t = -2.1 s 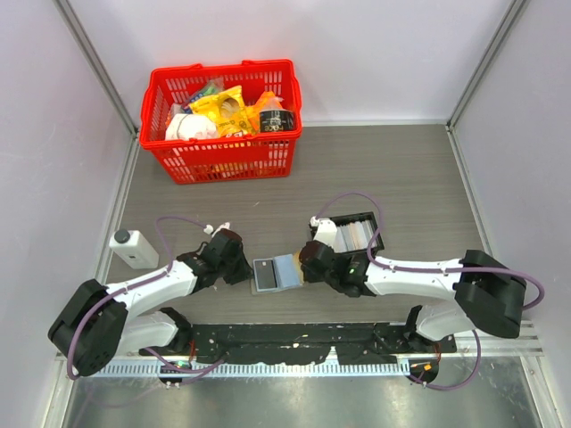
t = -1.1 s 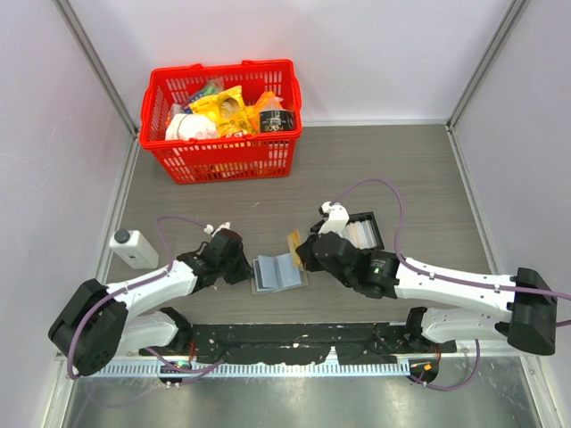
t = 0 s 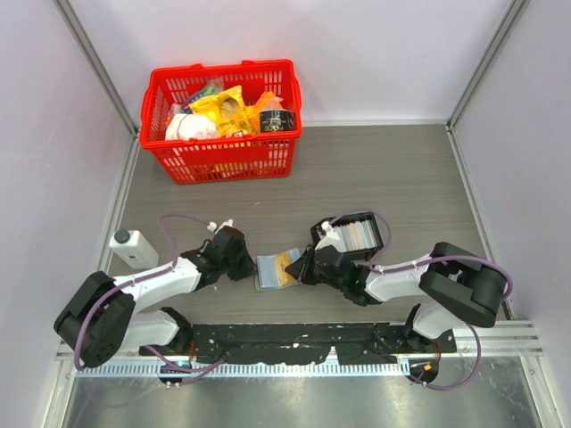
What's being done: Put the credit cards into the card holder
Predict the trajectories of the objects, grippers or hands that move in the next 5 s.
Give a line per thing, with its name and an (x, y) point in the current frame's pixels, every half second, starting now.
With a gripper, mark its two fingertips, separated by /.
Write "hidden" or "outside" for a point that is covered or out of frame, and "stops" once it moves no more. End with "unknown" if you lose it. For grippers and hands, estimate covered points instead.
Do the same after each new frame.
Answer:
gold credit card: (285, 268) (283, 267) (282, 267) (277, 267) (275, 268) stops
robot's right gripper: (287, 270)/(287, 270) (283, 267)/(283, 267) (283, 268)/(288, 269) (281, 267)/(289, 267) (274, 269)/(281, 268) (306, 227)/(318, 227) (327, 244)/(340, 241) (326, 240)/(340, 235) (335, 236)/(339, 235) stops

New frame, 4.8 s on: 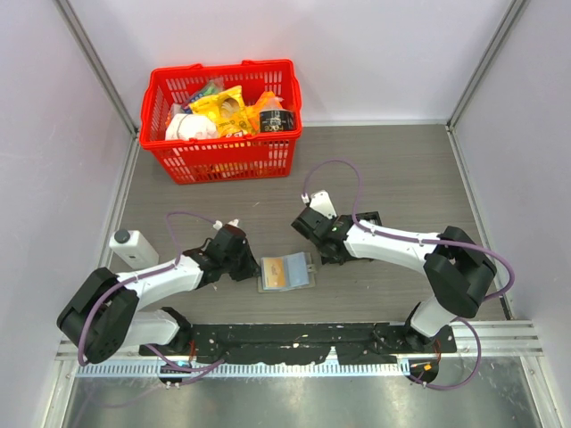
robot's right gripper: (333, 240)/(338, 239) (333, 239)/(337, 238) (331, 239)/(334, 238) (321, 242)/(327, 240) (321, 235)/(331, 233) (319, 245)/(330, 244) (317, 241)/(328, 240) (325, 241)/(328, 240) (330, 233)/(331, 233) (320, 236)/(332, 235) (317, 244)/(328, 243)

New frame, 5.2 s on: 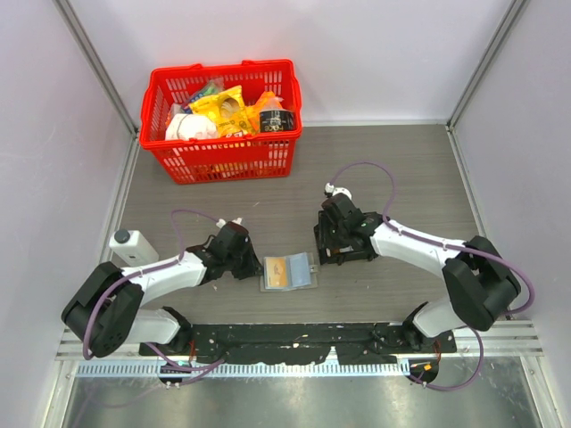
gold credit card: (334, 242) (332, 241) (332, 239) (331, 233) (327, 230) (320, 246) (312, 261) (306, 263) (297, 265) (285, 270) (291, 273)
robot's right gripper: (318, 243)/(327, 242) (323, 239)/(324, 239) (327, 238)/(328, 237) (335, 228)/(335, 228) (326, 227)/(326, 227) (302, 255)/(302, 255) (313, 261)/(313, 261) (309, 265)/(310, 265) (300, 263)/(301, 263) (285, 267)/(285, 267) (295, 270)/(295, 270)

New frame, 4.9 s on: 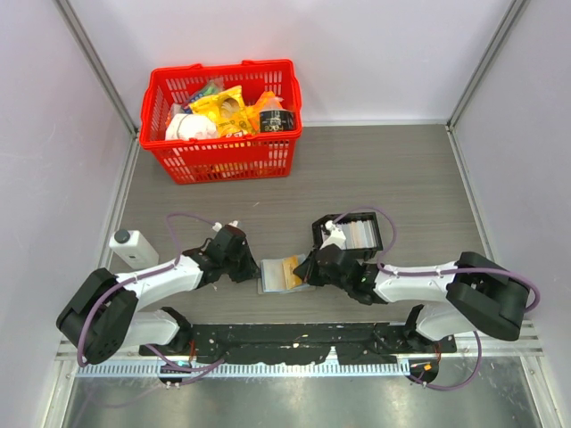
gold credit card: (292, 273) (289, 270) (288, 272) (289, 274) (287, 273) (284, 272) (285, 272) (282, 272) (277, 273) stops
robot's right gripper: (295, 271)/(295, 271) (291, 269)/(291, 269) (289, 270)/(289, 270) (293, 274)/(293, 275) (289, 272)/(289, 272) (289, 273)/(290, 273) (287, 273)/(291, 274) (285, 271)/(293, 272) (276, 271)/(284, 272) (285, 257)/(294, 257) (318, 232)/(331, 233)

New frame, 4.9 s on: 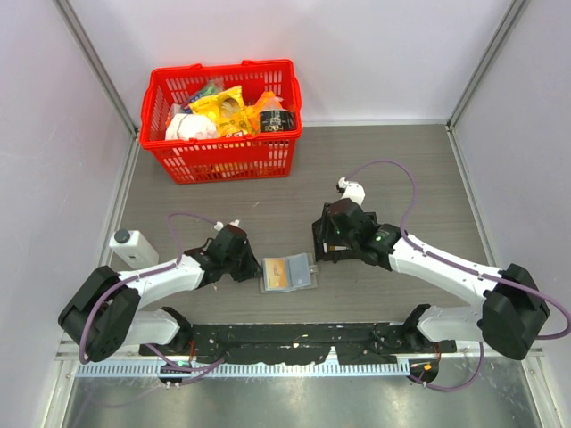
robot's right gripper: (317, 230)/(328, 231) (312, 236)/(331, 238) (308, 239)/(325, 241) (311, 238)/(324, 239) (315, 239)/(324, 240) (313, 238)/(327, 239) (309, 237)/(323, 238) (310, 237)/(320, 238) (303, 238)/(321, 239) stops

